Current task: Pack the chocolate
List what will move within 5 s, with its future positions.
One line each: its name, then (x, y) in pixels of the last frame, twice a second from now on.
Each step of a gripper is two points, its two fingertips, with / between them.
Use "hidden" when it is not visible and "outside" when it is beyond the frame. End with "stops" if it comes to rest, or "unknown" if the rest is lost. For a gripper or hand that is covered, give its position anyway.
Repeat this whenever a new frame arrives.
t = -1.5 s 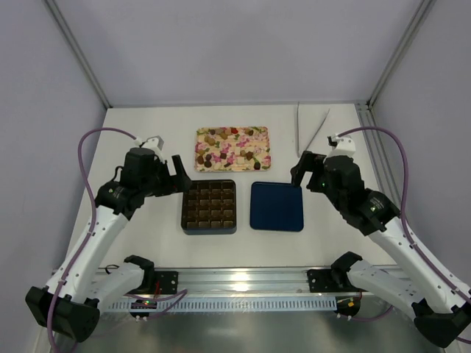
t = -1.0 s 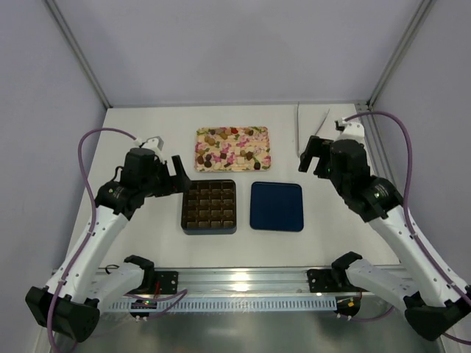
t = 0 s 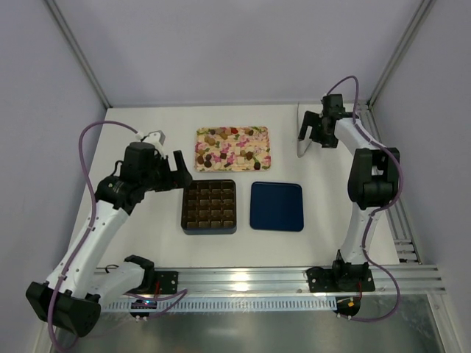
metal tongs: (306, 131) (305, 131) (305, 130) (304, 130) (302, 130) (304, 141) (308, 142) (302, 150) (279, 157) (263, 161) (261, 162)
robot's right gripper: (301, 141)/(322, 146) (291, 141)/(312, 145) (293, 138)/(312, 143) (294, 137)/(313, 141) (296, 138)/(306, 140) (301, 150)/(307, 151) (305, 151)/(312, 152) (302, 155)/(310, 156) (278, 163)/(288, 162) (262, 168)/(272, 166) (261, 168)/(269, 166)

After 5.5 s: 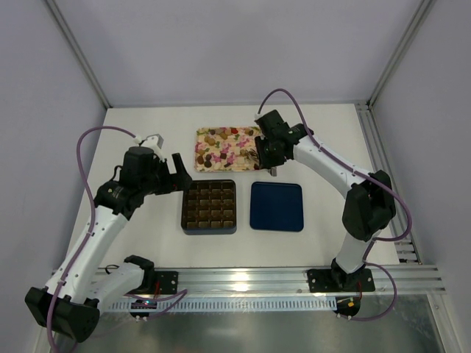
metal tongs: (261, 162) (261, 162) (262, 158) (252, 161) (225, 185) (214, 192) (211, 192) (210, 191) (214, 185) (250, 162) (253, 166)
dark brown chocolate: (249, 155) (249, 154) (249, 149) (234, 151) (204, 177) (194, 185) (192, 186) (192, 191) stops
robot's left gripper: (166, 183)/(191, 179) (166, 183)/(191, 179) (166, 183)/(191, 179) (166, 175)/(191, 170) (161, 165)/(187, 160) stops
robot's right gripper: (261, 168)/(268, 166) (262, 167)/(268, 166) (262, 163)/(268, 162) (254, 166)/(260, 164) (228, 192)/(234, 189) (217, 200)/(222, 197) (215, 197)/(221, 195) (213, 199)/(221, 194) (213, 191)/(222, 187) (250, 167)/(259, 165) (253, 173)/(262, 171)

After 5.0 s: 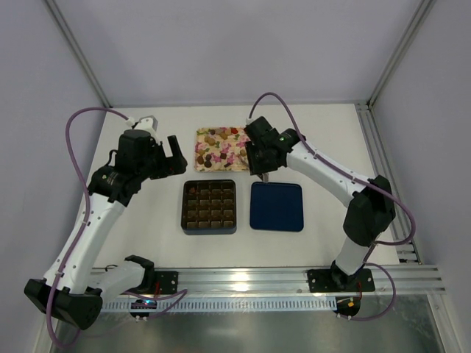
metal tongs: (254, 166) (250, 168) (251, 168) (252, 167) (253, 161) (240, 167) (227, 185) (221, 194) (223, 189) (254, 159) (259, 160)
small white chocolate: (240, 160) (240, 160) (240, 160) (241, 158) (241, 152) (223, 155) (210, 175) (204, 188) stops
robot's right gripper: (253, 173)/(262, 171) (250, 174)/(259, 172) (251, 175)/(258, 173) (252, 173)/(258, 172) (253, 166)/(259, 165) (237, 176)/(244, 174) (222, 197)/(228, 194) (221, 200)/(229, 196) (221, 197)/(230, 192) (258, 165)/(268, 163) (257, 167)/(266, 165)

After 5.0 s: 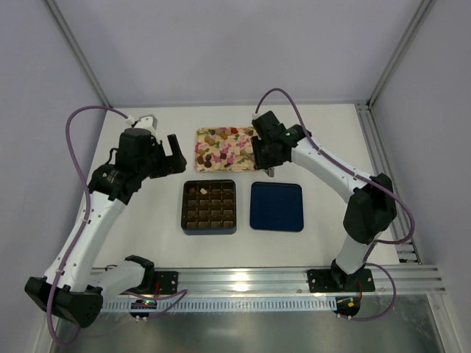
metal tongs: (259, 160) (256, 160) (255, 160) (254, 158) (258, 155) (248, 180) (240, 195) (238, 198) (246, 177) (263, 150) (260, 146)
caramel brown chocolate: (243, 153) (243, 152) (244, 151) (244, 149) (244, 141) (229, 166) (220, 184) (216, 190) stops
robot's right gripper: (259, 167)/(267, 165) (254, 164)/(262, 162) (254, 165)/(261, 163) (255, 164)/(260, 163) (258, 158)/(264, 157) (250, 188)/(255, 186) (242, 202)/(247, 199) (238, 204)/(245, 200) (238, 197)/(246, 193) (263, 156)/(272, 154) (259, 152)/(268, 149)

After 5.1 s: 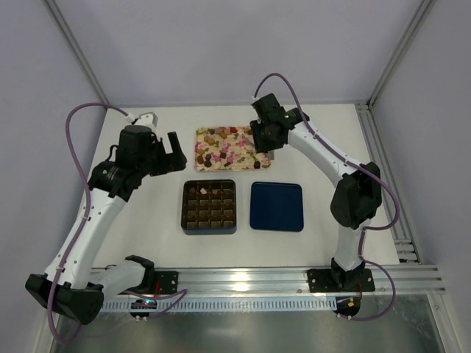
metal tongs: (260, 145) (260, 148) (260, 149) (260, 150) (260, 148) (264, 151) (248, 176) (244, 190) (245, 192) (245, 192) (250, 159)
round cream chocolate: (249, 142) (249, 142) (249, 142) (249, 142) (249, 140) (250, 140) (230, 162) (226, 179) (227, 183) (227, 190) (227, 190)
robot's right gripper: (258, 151)/(268, 149) (257, 156)/(266, 154) (257, 156)/(266, 154) (258, 157)/(264, 156) (259, 155)/(265, 154) (265, 157)/(271, 155) (250, 180)/(256, 177) (247, 197)/(253, 195) (245, 198)/(252, 194) (244, 199)/(253, 195) (249, 164)/(258, 161)

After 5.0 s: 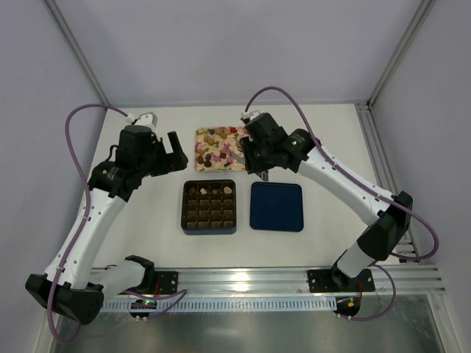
metal tongs: (250, 160) (247, 150) (245, 152) (245, 154) (247, 153) (243, 158) (228, 179) (213, 206) (211, 206) (209, 204) (207, 199)
square cream chocolate: (235, 143) (235, 143) (235, 143) (235, 143) (235, 142) (228, 146) (210, 167) (193, 196) (192, 196) (191, 200) (191, 200)
robot's right gripper: (248, 167)/(258, 165) (246, 157)/(255, 155) (246, 160)/(255, 158) (246, 162)/(252, 161) (246, 160)/(252, 159) (246, 162)/(251, 160) (227, 191)/(233, 188) (216, 211)/(221, 207) (214, 211)/(219, 208) (212, 212)/(218, 207) (209, 207)/(217, 202)

